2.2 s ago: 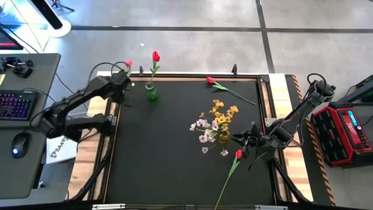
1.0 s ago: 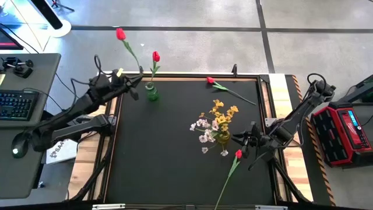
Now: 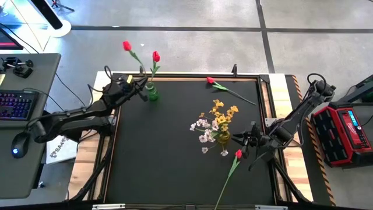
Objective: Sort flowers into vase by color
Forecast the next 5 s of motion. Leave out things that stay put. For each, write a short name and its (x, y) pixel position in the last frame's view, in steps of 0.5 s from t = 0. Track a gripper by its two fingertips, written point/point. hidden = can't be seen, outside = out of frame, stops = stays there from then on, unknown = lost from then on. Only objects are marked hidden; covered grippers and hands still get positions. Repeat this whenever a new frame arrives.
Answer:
red tulip with green stem: (137, 59) (141, 61) (145, 62) (146, 64) (148, 67) (151, 68) (153, 70) (156, 71) stops
left gripper: (147, 78)/(148, 79) (148, 78)/(149, 79) (149, 79)/(150, 80) (149, 79)/(150, 80) (150, 79)/(151, 80) (149, 80)/(152, 83) (149, 82)/(152, 87) (148, 83)/(153, 90) (149, 95)/(157, 102) (156, 102)/(165, 106) (157, 102)/(167, 106)
right gripper: (232, 135)/(231, 138) (232, 135)/(231, 138) (232, 135)/(231, 138) (232, 135)/(231, 138) (232, 135)/(231, 138) (232, 136)/(231, 139) (232, 136)/(231, 139) (231, 136)/(231, 139) (234, 145)/(234, 149) (235, 154)/(234, 163) (228, 168)/(228, 178)

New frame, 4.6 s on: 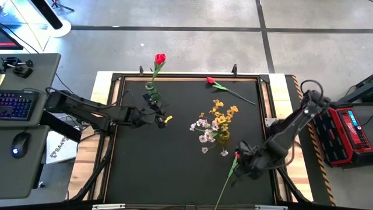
red tulip with green stem: (230, 174) (230, 174) (229, 175) (230, 176) (229, 174) (216, 169) (196, 162) (187, 153) (182, 149) (180, 146) (179, 149)
left gripper: (158, 103)/(167, 106) (157, 101)/(167, 105) (156, 99)/(166, 103) (156, 100)/(166, 104) (157, 106)/(166, 110) (160, 119)/(167, 125) (170, 135)/(171, 147) (175, 136)/(172, 147) (177, 138)/(173, 150) (179, 140)/(175, 152) (185, 143)/(181, 152)
right gripper: (235, 155)/(234, 166) (227, 168)/(229, 178) (225, 171)/(231, 177) (228, 174)/(231, 176) (228, 172)/(230, 174) (219, 169)/(219, 171) (195, 160)/(195, 162) (186, 152)/(186, 154) (182, 147)/(182, 149) stops

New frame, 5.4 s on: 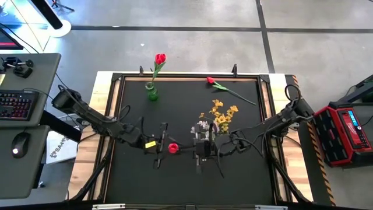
red tulip with green stem: (179, 149) (177, 146) (171, 138) (155, 115) (140, 90) (140, 75) (141, 67) (145, 68) (150, 70) (152, 72) (152, 72)
left gripper: (182, 146)/(181, 148) (178, 143)/(177, 145) (169, 136)/(169, 138) (153, 115)/(154, 117) (142, 93)/(143, 95) (142, 76)/(143, 78) (144, 67)/(145, 69) (147, 69)/(148, 70) (144, 71)/(148, 75) (143, 76)/(148, 82) (148, 85)/(152, 91)
right gripper: (180, 148)/(180, 149) (181, 144)/(182, 150) (188, 141)/(192, 155) (214, 136)/(217, 151) (228, 156)/(228, 165) (224, 158)/(224, 167) (222, 158)/(221, 168) (222, 157)/(220, 166) (223, 160)/(222, 170) (222, 159)/(222, 170) (218, 126)/(221, 137)

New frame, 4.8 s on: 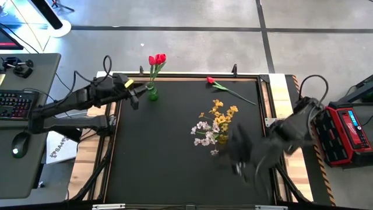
left gripper: (146, 82)/(150, 88) (151, 88)/(154, 94) (155, 95)/(157, 101) (155, 101)/(158, 109) (159, 107)/(161, 114) stops
right gripper: (219, 153)/(219, 166) (217, 86)/(224, 94) (222, 76)/(228, 83) (221, 84)/(226, 90) (222, 90)/(227, 97) (221, 93)/(226, 100) (219, 92)/(224, 98) (218, 92)/(224, 99) (217, 93)/(223, 100) (216, 91)/(218, 98) (220, 91)/(224, 95)

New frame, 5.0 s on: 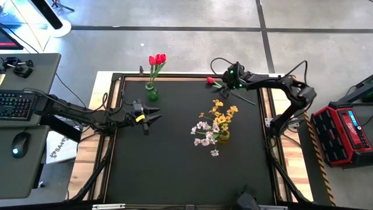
red tulip with green stem: (228, 90) (228, 90) (229, 89) (225, 83) (219, 74) (212, 69) (202, 78) (190, 94) (186, 105) (184, 108) (181, 109)
left gripper: (160, 109)/(161, 116) (160, 109)/(161, 116) (160, 109)/(161, 116) (160, 107)/(161, 115) (159, 106)/(161, 113) (159, 104)/(161, 112) (163, 101)/(166, 109) (168, 100)/(172, 110) (177, 99)/(180, 112) (182, 101)/(185, 112) (182, 106)/(184, 113)
right gripper: (220, 91)/(224, 95) (221, 90)/(224, 93) (222, 89)/(224, 91) (219, 84)/(220, 85) (215, 77)/(215, 78) (209, 73)/(209, 75) (198, 83)/(198, 85) (187, 97)/(186, 99) (186, 106)/(186, 108) (185, 108)/(185, 110) (184, 108)/(185, 111)

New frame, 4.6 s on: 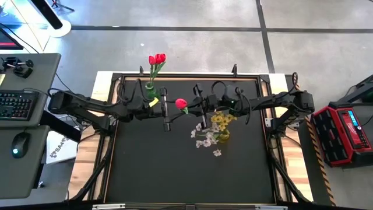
red tulip with green stem: (184, 108) (181, 109) (174, 106) (163, 96) (144, 77) (141, 65) (147, 64) (150, 67) stops
left gripper: (182, 102)/(186, 112) (182, 108)/(183, 113) (176, 108)/(177, 110) (162, 101)/(163, 103) (146, 80)/(147, 82) (142, 69)/(144, 70) (146, 69)/(147, 71) (142, 72)/(147, 77) (145, 84)/(149, 89) (146, 96)/(147, 100) (146, 102)/(146, 104)
right gripper: (185, 109)/(185, 110) (184, 108)/(185, 112) (187, 103)/(189, 111) (197, 93)/(199, 106) (206, 104)/(207, 116) (211, 112)/(212, 123) (213, 115)/(214, 125) (220, 115)/(219, 125) (235, 114)/(234, 122) (247, 122)/(247, 125) (243, 121)/(243, 123)

